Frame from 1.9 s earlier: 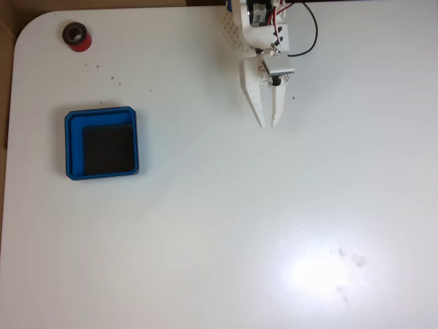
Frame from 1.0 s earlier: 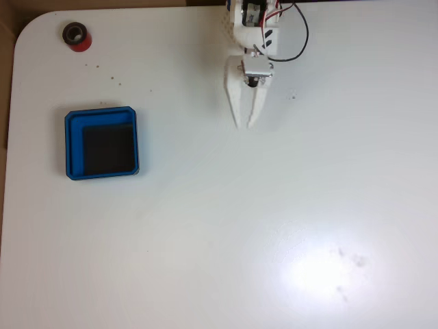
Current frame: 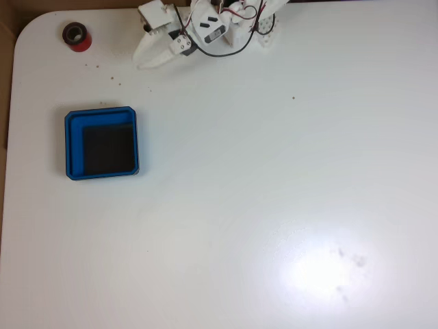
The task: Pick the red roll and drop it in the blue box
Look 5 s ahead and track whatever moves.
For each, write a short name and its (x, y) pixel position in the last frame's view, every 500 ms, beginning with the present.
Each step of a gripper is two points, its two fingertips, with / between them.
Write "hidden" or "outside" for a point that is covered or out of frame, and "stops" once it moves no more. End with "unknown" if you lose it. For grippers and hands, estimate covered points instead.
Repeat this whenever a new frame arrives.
gripper: (130, 57)/(130, 57) (112, 1)/(112, 1) outside (37, 4)/(36, 4) (60, 21)/(60, 22) (69, 32)/(69, 32) (68, 34)/(63, 41) (63, 32)/(58, 39) (70, 36)/(63, 46) (76, 40)/(68, 52) (76, 40)/(70, 48)

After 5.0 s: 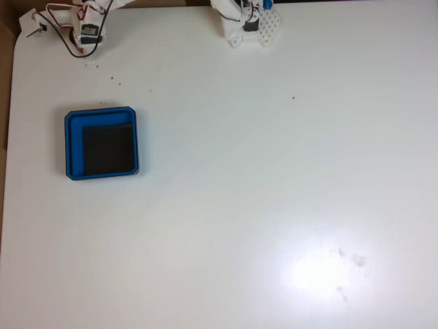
red and black roll: (83, 39) (80, 35) (71, 32) (92, 72) (106, 106) (110, 129) (113, 151) stops
gripper: (76, 40)/(70, 48) (75, 38)/(74, 39) (65, 37)/(64, 38) (96, 93)/(96, 94) (98, 114)/(98, 115) (98, 130)/(99, 131) (105, 139)/(107, 144) (117, 107)/(119, 112) (151, 78)/(154, 82) (173, 100)/(176, 103) (243, 127)/(249, 127)

